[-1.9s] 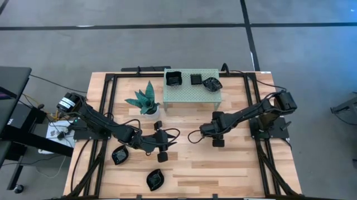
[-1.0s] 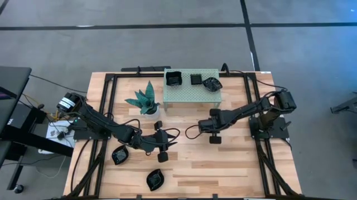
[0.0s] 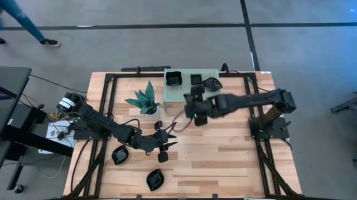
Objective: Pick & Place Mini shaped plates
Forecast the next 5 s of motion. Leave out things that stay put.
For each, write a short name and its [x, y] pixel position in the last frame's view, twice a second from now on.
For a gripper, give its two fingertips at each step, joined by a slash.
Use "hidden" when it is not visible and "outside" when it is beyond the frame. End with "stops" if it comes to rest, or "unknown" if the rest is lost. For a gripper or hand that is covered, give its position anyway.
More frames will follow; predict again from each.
robot's left gripper: [177, 138]/[177, 142] [177, 138]/[177, 142] [177, 138]/[177, 142] [177, 138]/[177, 142] [177, 138]/[177, 142] [177, 142]/[178, 146] [155, 162]/[157, 166] [148, 169]/[150, 172] [149, 175]/[151, 178] [150, 177]/[152, 180] [151, 178]/[153, 180]
robot's right gripper: [191, 101]/[191, 101] [197, 81]/[197, 81] [197, 79]/[197, 79] [196, 82]/[196, 79] [199, 110]/[199, 106] [203, 130]/[203, 127] [195, 138]/[194, 134] [183, 152]/[181, 147] [177, 164]/[172, 157] [178, 168]/[173, 162] [177, 165]/[173, 159]

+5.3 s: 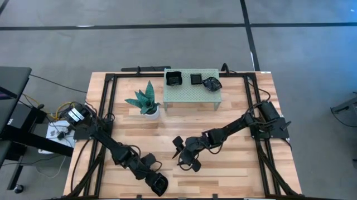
black leaf-shaped dish: [160, 184] [164, 178] [168, 172] [170, 166] [170, 164] [182, 141] [193, 119] [206, 95] [214, 80] [212, 81] [212, 83]
robot's left gripper: [153, 177]/[155, 179] [157, 180]/[157, 180] [166, 167]/[166, 167] [167, 164]/[167, 164] [168, 160]/[169, 162] [175, 153]/[175, 156] [175, 141]/[175, 145] stops
robot's right gripper: [177, 165]/[173, 159] [177, 166]/[173, 160] [181, 175]/[177, 172] [177, 171]/[175, 168] [176, 169]/[176, 169] [180, 174]/[180, 174] [190, 145]/[190, 145] [212, 95]/[212, 95] [211, 83]/[211, 83] [208, 88]/[208, 88] [211, 89]/[212, 88]

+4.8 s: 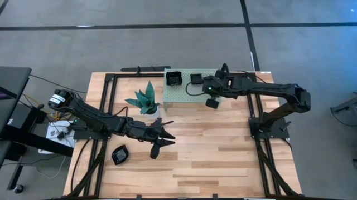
black leaf-shaped dish: [120, 155] [120, 155] [120, 155] [120, 155] [120, 155] hidden hidden hidden hidden hidden [171, 146]
robot's left gripper: [175, 139]/[175, 143] [175, 139]/[175, 143] [178, 144]/[179, 148] [158, 152]/[159, 156] [126, 156]/[129, 158] [125, 158]/[128, 160] [129, 161]/[132, 163] [131, 161]/[134, 163] [131, 162]/[133, 164] [145, 161]/[145, 161] [169, 154]/[169, 154]
robot's right gripper: [209, 89]/[210, 88] [210, 90]/[211, 87] [205, 103]/[205, 99] [191, 133]/[190, 130] [188, 134]/[188, 131] [188, 131]/[187, 128] [187, 126]/[187, 122] [187, 125]/[187, 122] [187, 126]/[187, 123] [186, 130]/[185, 126] [189, 148]/[186, 144]

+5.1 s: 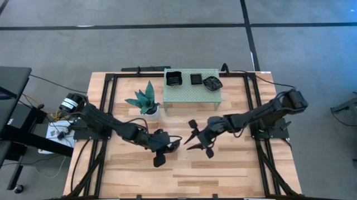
black leaf-shaped dish: [171, 146] [172, 144] [173, 143] [174, 141] [184, 136] [202, 114] [208, 102] [211, 92] [213, 83] stops
robot's left gripper: [171, 152]/[171, 152] [172, 152]/[172, 152] [172, 150]/[172, 150] [173, 146]/[173, 147] [175, 142]/[175, 145] [175, 142]/[175, 144] [175, 141]/[175, 143] [176, 137]/[176, 139] stops
robot's right gripper: [187, 150]/[184, 145] [179, 153]/[175, 147] [175, 148]/[174, 146] [176, 146]/[176, 146] [181, 145]/[181, 145] [200, 124]/[200, 124] [217, 96]/[217, 96] [215, 89]/[215, 89] [211, 90]/[211, 90] [212, 88]/[212, 87] [214, 88]/[213, 84]

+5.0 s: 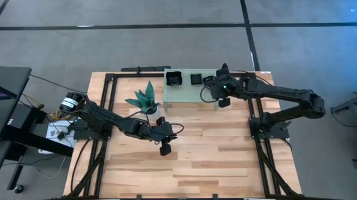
robot's left gripper: [177, 136]/[177, 138] [168, 123]/[168, 125] [145, 119]/[146, 121] [140, 124]/[140, 126] stops
robot's right gripper: [214, 88]/[213, 84] [228, 113]/[228, 108] [234, 121]/[233, 116] [228, 119]/[228, 115] [223, 122]/[223, 118] stops

